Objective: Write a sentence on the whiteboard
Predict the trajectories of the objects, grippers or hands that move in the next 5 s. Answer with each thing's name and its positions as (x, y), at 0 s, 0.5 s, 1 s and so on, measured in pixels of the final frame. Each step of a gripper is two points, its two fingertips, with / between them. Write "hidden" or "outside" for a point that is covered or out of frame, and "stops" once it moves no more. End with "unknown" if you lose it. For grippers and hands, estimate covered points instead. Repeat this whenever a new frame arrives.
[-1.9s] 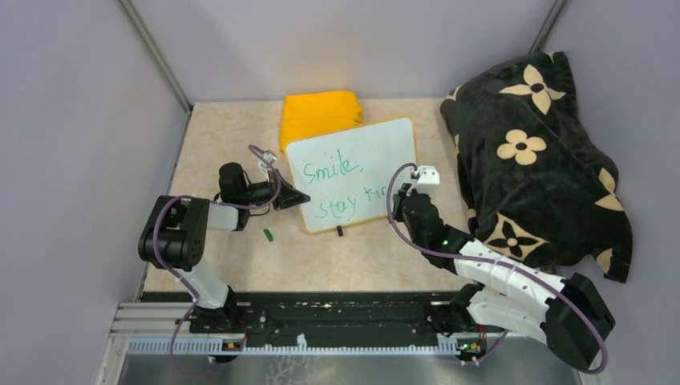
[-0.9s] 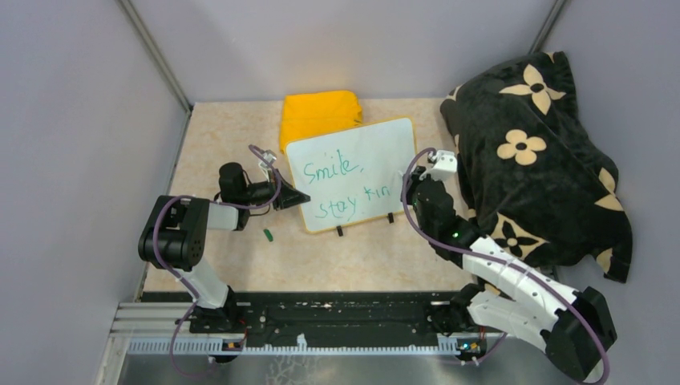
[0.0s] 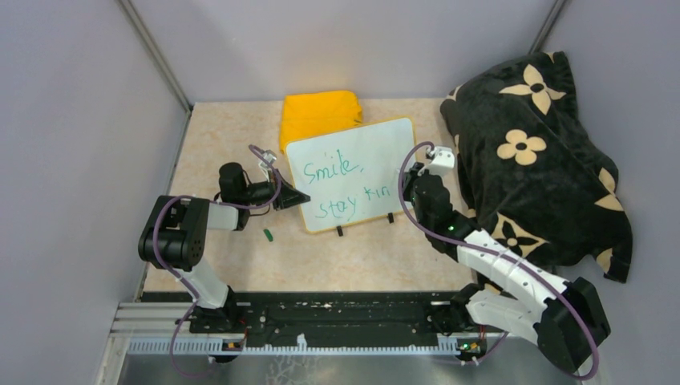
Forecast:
white marker pen: (407, 175) (408, 188) (407, 191) (405, 188) (405, 188) (407, 191) (409, 194) (407, 188) (407, 183) (392, 186) (386, 187)
robot's right gripper: (406, 173)/(408, 174) (408, 187)/(411, 187) (409, 190)/(411, 191) (406, 185)/(409, 185) (403, 185)/(405, 185) (404, 192)/(407, 193) (411, 194)/(414, 195) (409, 186)/(412, 187) (411, 182)/(414, 182) (389, 184)/(392, 184) (383, 183)/(386, 183)

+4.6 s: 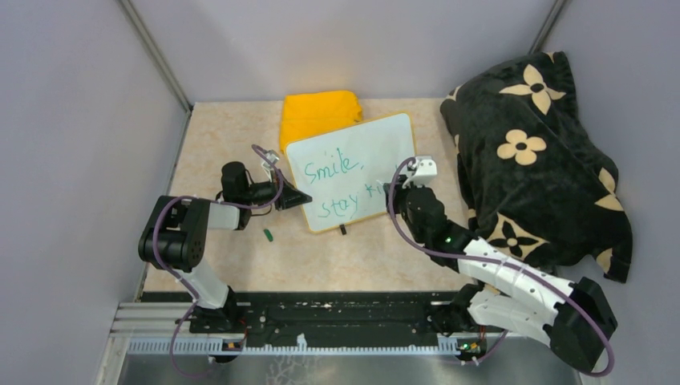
white marker pen: (387, 187) (385, 187) (384, 187) (384, 186) (385, 186) (400, 181) (408, 185) (413, 191) (418, 197) stops
robot's right gripper: (386, 184)/(389, 184) (383, 184)/(386, 184) (382, 182)/(385, 182) (385, 181)/(388, 181) (385, 182)/(388, 182) (398, 177)/(400, 178) (424, 195)/(427, 195) (424, 199)/(426, 200) (422, 197)/(424, 198) stops

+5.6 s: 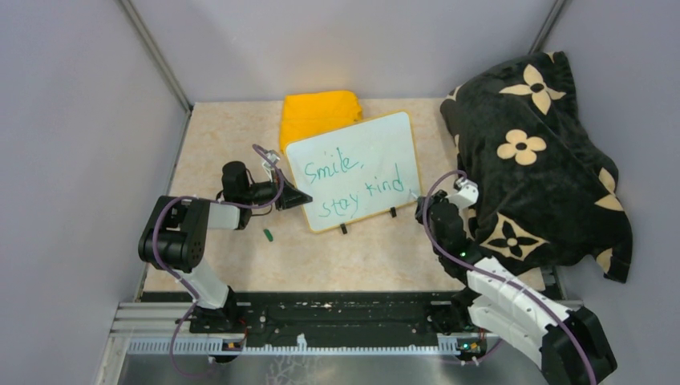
white marker pen: (420, 199) (412, 181) (408, 190) (408, 193) (407, 193) (405, 192) (402, 190) (393, 186) (393, 190) (398, 193) (402, 192)
robot's left gripper: (311, 198)/(312, 198) (311, 197)/(311, 198) (310, 196)/(312, 198) (308, 194)/(312, 198) (303, 191)/(311, 199) (284, 186)/(302, 192) (236, 200)/(262, 190) (239, 223)/(264, 208) (254, 231)/(279, 218) (251, 240)/(278, 228) (252, 244)/(275, 233)
robot's right gripper: (422, 198)/(424, 199) (416, 178)/(418, 179) (410, 188)/(412, 188) (410, 191)/(413, 191) (410, 191)/(412, 191) (409, 189)/(412, 189) (405, 188)/(407, 188) (390, 183)/(392, 182) (393, 186)/(396, 185) (402, 191)/(404, 191) (401, 191)/(403, 191)

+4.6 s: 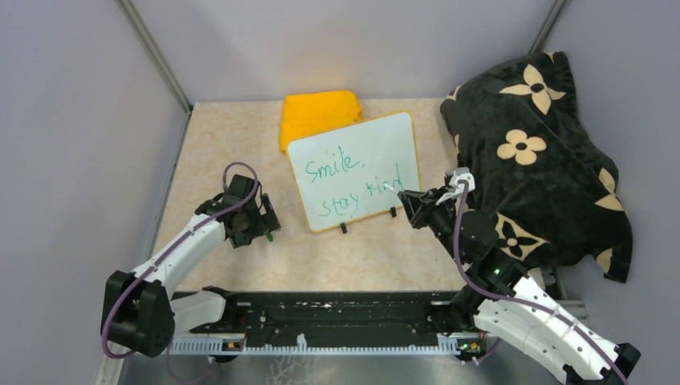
white marker pen: (398, 194) (403, 192) (404, 192) (404, 192) (405, 192) (408, 192) (408, 193) (407, 191) (397, 175) (346, 153) (333, 177)
green marker cap: (269, 234) (269, 234) (269, 234) (269, 234) (269, 234) (269, 234) (269, 236) (266, 232) (252, 194) (253, 159) (272, 152)
robot's left gripper: (251, 241)/(278, 228) (253, 243)/(274, 233) (259, 239)/(273, 232) (262, 235)/(273, 230) (263, 234)/(270, 230) (263, 234)/(273, 228) (265, 233)/(267, 232) (264, 233)/(264, 233) (249, 189)/(249, 189) (246, 147)/(246, 147) (271, 145)/(271, 145)
robot's right gripper: (401, 191)/(403, 191) (403, 191)/(405, 190) (406, 190)/(409, 189) (406, 190)/(409, 190) (408, 190)/(411, 190) (411, 191)/(414, 190) (411, 192)/(414, 191) (411, 193)/(414, 192) (399, 174)/(402, 174) (346, 143)/(349, 141) (332, 182)/(335, 180)

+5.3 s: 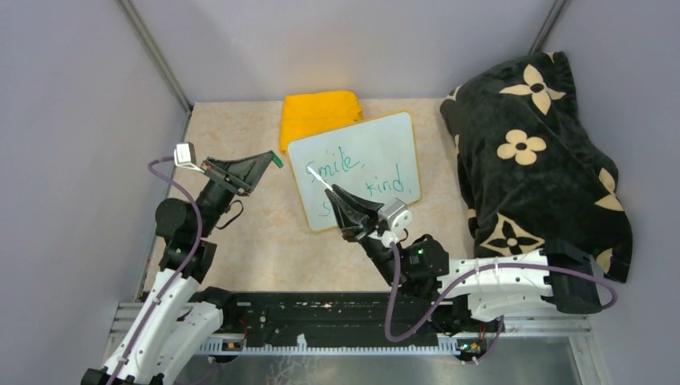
white marker pen: (327, 187) (313, 196) (306, 200) (307, 197) (309, 195) (306, 196) stops
robot's right gripper: (328, 187)/(332, 185) (310, 202)/(314, 200) (303, 206)/(306, 203) (303, 206)/(306, 203) (311, 194)/(314, 191) (304, 199)/(307, 197) stops

